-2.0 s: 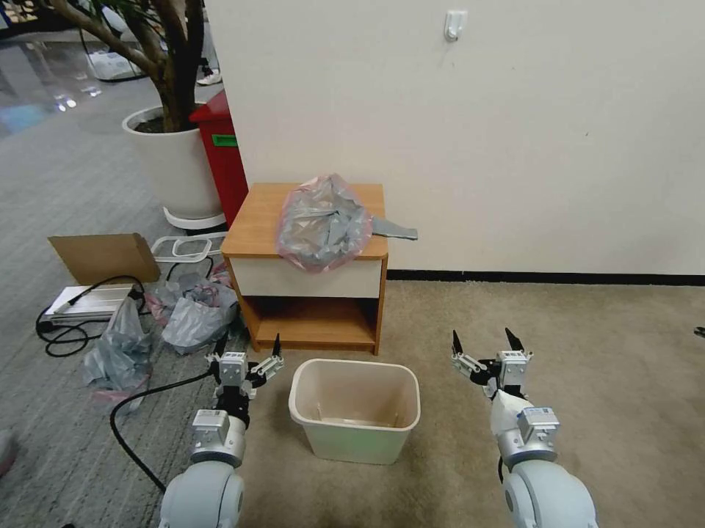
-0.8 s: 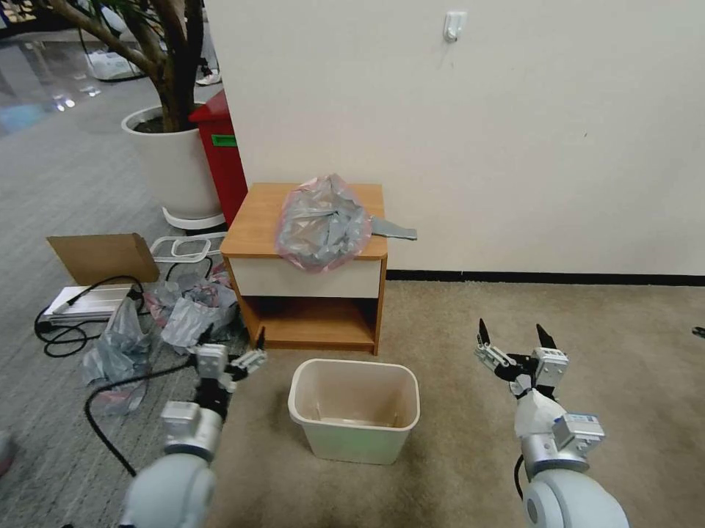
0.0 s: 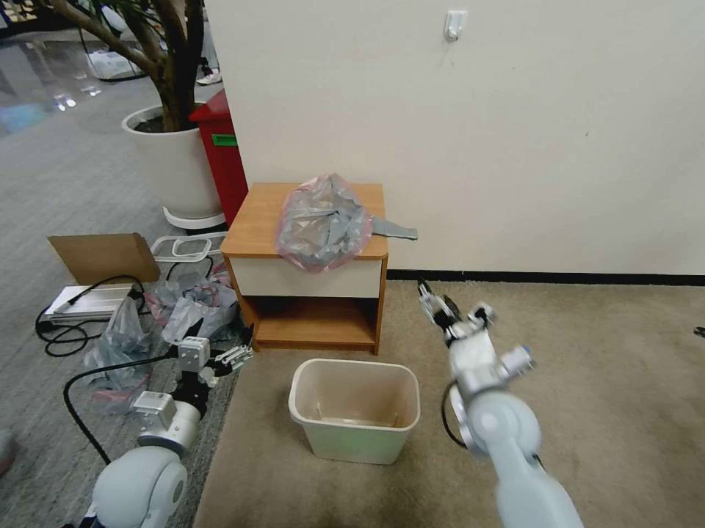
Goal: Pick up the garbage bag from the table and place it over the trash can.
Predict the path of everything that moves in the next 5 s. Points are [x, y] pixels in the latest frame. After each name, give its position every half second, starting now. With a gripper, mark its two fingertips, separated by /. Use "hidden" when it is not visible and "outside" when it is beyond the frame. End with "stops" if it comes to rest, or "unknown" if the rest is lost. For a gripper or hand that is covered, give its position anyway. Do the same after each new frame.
gray garbage bag with pink rim: [327, 224] [327, 224] [327, 224] [325, 223] [321, 228] [299, 278] [285, 380] [284, 401] [281, 404] [283, 401] [288, 400]
robot's left gripper: [204, 319]/[254, 323] [202, 330]/[252, 334] [201, 335]/[250, 339] [208, 340]/[257, 345] [206, 342]/[256, 345] [185, 337]/[236, 336] [151, 322]/[206, 317] [163, 326]/[216, 321] [188, 329]/[240, 329] [237, 315]/[285, 332] [242, 345]/[291, 352]
robot's right gripper: [445, 298]/[421, 279] [416, 261]/[401, 236] [405, 242]/[392, 218] [400, 230]/[394, 221] [398, 226]/[398, 226] [380, 255]/[379, 255] [370, 371]/[370, 371] [367, 383]/[367, 383] [400, 394]/[375, 386] [438, 373]/[394, 357] [467, 354]/[426, 332]

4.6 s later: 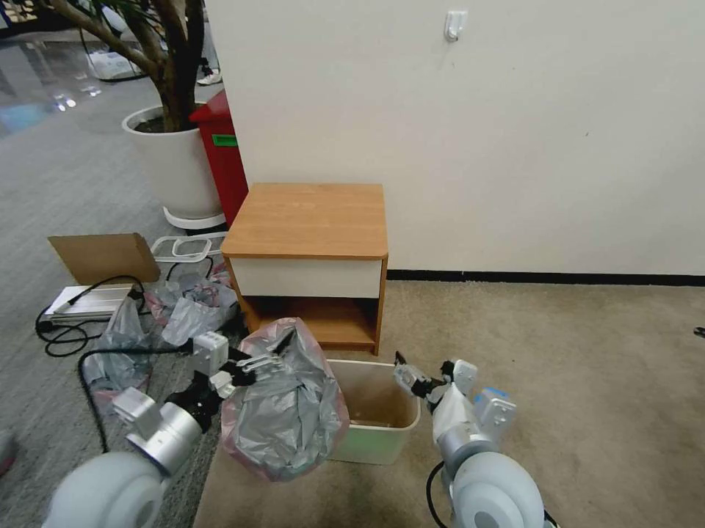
gray garbage bag with pink rim: [283, 400] [289, 400] [294, 400] [300, 400] [306, 401] [307, 403] [305, 407] [300, 403] stops
cream plastic trash can: [355, 409] [355, 409] [355, 409] [355, 409] [355, 409] [354, 409] [352, 408] [351, 400] [348, 391] [352, 392] [356, 395]
robot's left gripper: [254, 315]/[301, 331] [237, 351]/[287, 356] [248, 373]/[294, 376] [271, 367]/[312, 365] [269, 371]/[308, 368] [295, 377]/[314, 376] [305, 380]/[308, 380] [301, 366]/[303, 366] [290, 358]/[292, 358] [297, 353]/[299, 354] [300, 353]/[303, 353]
robot's right gripper: [443, 369]/[400, 352] [472, 354]/[432, 330] [477, 355]/[436, 331] [477, 358]/[437, 334] [475, 359]/[434, 335] [476, 359]/[434, 336] [478, 357]/[437, 334] [453, 353]/[410, 336] [354, 378]/[311, 388] [343, 378]/[301, 388] [342, 376]/[304, 383]

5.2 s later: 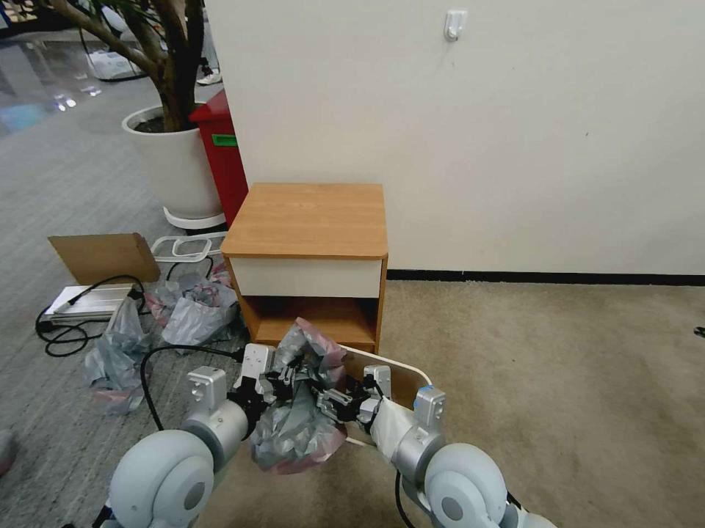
gray garbage bag with pink rim: [297, 399] [297, 398] [293, 398] [308, 385] [324, 378] [331, 373] [338, 367] [338, 359] [335, 349] [341, 353] [345, 357]
cream plastic trash can: [357, 396] [356, 394] [345, 385] [342, 391] [345, 392] [343, 386] [341, 381] [334, 371] [330, 360] [336, 364] [340, 367]
robot's left gripper: [301, 353]/[303, 353] [299, 351]/[301, 352] [287, 348]/[290, 348] [288, 352]/[291, 353] [288, 350]/[291, 350] [291, 350]/[293, 350] [285, 343]/[287, 344] [277, 334]/[279, 334] [270, 329]/[272, 329] [284, 335]/[286, 335] [289, 340]/[292, 340]
robot's right gripper: [337, 376]/[307, 381] [328, 376]/[320, 378] [325, 372]/[325, 372] [342, 345]/[342, 345] [388, 322]/[378, 325] [436, 321]/[404, 327] [475, 330]/[435, 340] [472, 339]/[431, 354] [421, 357]/[385, 353] [381, 374]/[342, 372] [376, 362]/[337, 365]

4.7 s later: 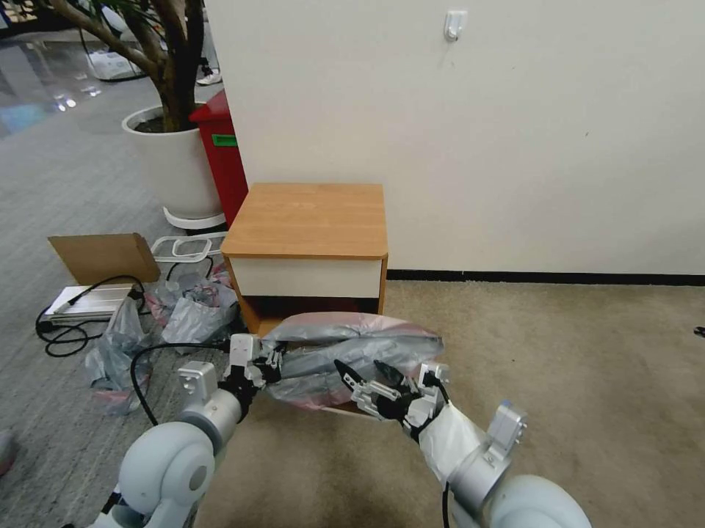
cream plastic trash can: [340, 368] [340, 366] [339, 364] [338, 363] [339, 368] [339, 367] [337, 367] [332, 359] [327, 350] [333, 347] [333, 346]
robot's left gripper: [286, 337]/[288, 337] [283, 333]/[286, 333] [278, 327]/[281, 327] [282, 331]/[285, 332] [283, 336]/[286, 336] [283, 337]/[286, 337] [280, 337]/[283, 337] [272, 336]/[274, 336] [265, 332]/[267, 331] [278, 339]/[280, 339] [278, 338]/[279, 337]
robot's right gripper: [376, 363]/[338, 363] [377, 374]/[336, 376] [377, 396]/[335, 391] [373, 385]/[333, 377] [357, 365]/[324, 358] [342, 360]/[327, 357] [337, 356]/[337, 356] [340, 366]/[340, 366] [343, 389]/[343, 389] [360, 392]/[360, 392] [398, 393]/[386, 396]

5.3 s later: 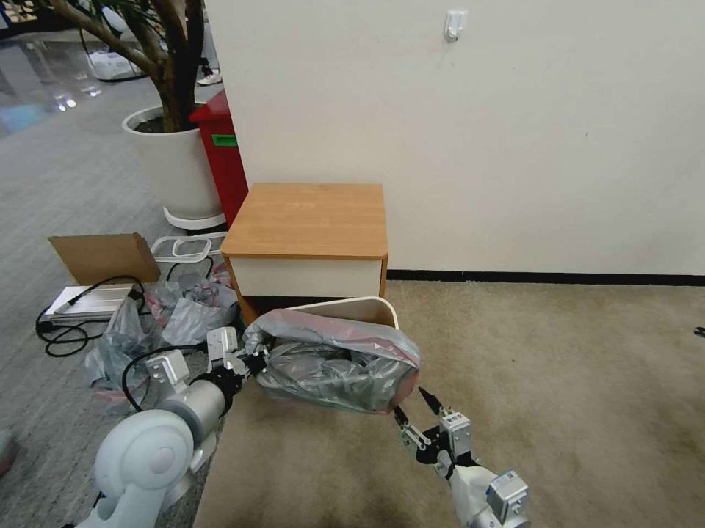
gray garbage bag with pink rim: [333, 359] [322, 362] [331, 371] [340, 379] [340, 382] [342, 383] [349, 381] [359, 381] [364, 377] [365, 373] [360, 370]
cream plastic trash can: [331, 350] [322, 355] [330, 364] [337, 373] [337, 377] [341, 380] [348, 380] [358, 378] [364, 377] [364, 375] [358, 371]
robot's left gripper: [273, 336]/[275, 335] [265, 338]/[266, 338] [272, 342]/[273, 341] [280, 349]/[281, 348] [278, 351]/[280, 351] [282, 353]/[284, 353] [288, 355]/[290, 354] [299, 344]/[300, 344] [311, 341]/[314, 340] [313, 338]/[317, 337] [295, 336]/[298, 334]
robot's right gripper: [421, 392]/[394, 402] [453, 364]/[402, 383] [436, 348]/[388, 371] [432, 334]/[387, 360] [414, 338]/[393, 352] [403, 345]/[402, 345] [415, 330]/[415, 330] [425, 334]/[425, 335] [424, 338]/[424, 338] [422, 333]/[421, 334] [441, 332]/[416, 340]

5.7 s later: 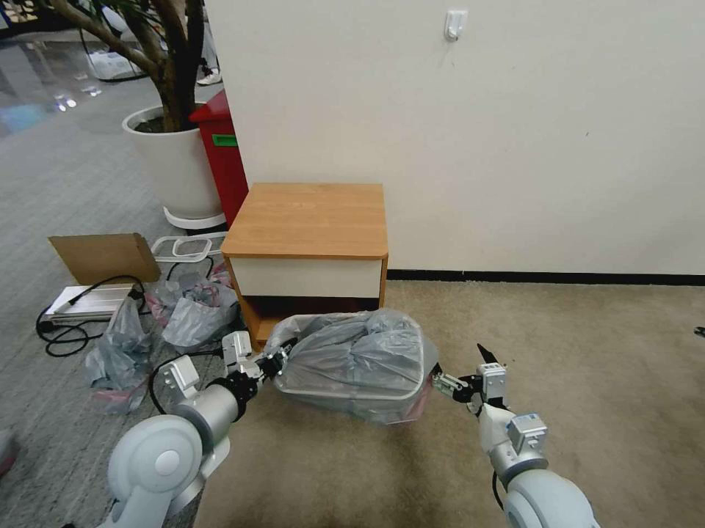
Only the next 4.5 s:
gray garbage bag with pink rim: [354, 365] [345, 370] [337, 374] [335, 385] [341, 390] [351, 396] [362, 402] [372, 409] [355, 398] [374, 419]
cream plastic trash can: [348, 364] [342, 370] [336, 376] [335, 388] [341, 394] [351, 400] [362, 405] [371, 411] [354, 400] [371, 420]
robot's left gripper: [292, 336]/[294, 335] [287, 337]/[289, 336] [280, 344]/[281, 343] [284, 346]/[286, 346] [296, 350]/[298, 350] [305, 351]/[307, 352] [318, 353]/[320, 354] [321, 361]/[323, 361] [297, 361]/[299, 361] [315, 391]/[317, 391]
robot's right gripper: [478, 347]/[432, 355] [472, 354]/[428, 351] [492, 324]/[446, 324] [400, 298]/[381, 317] [362, 369]/[362, 369] [345, 384]/[345, 385] [343, 387]/[343, 387] [344, 385]/[344, 385] [371, 365]/[371, 365] [404, 320]/[396, 325]

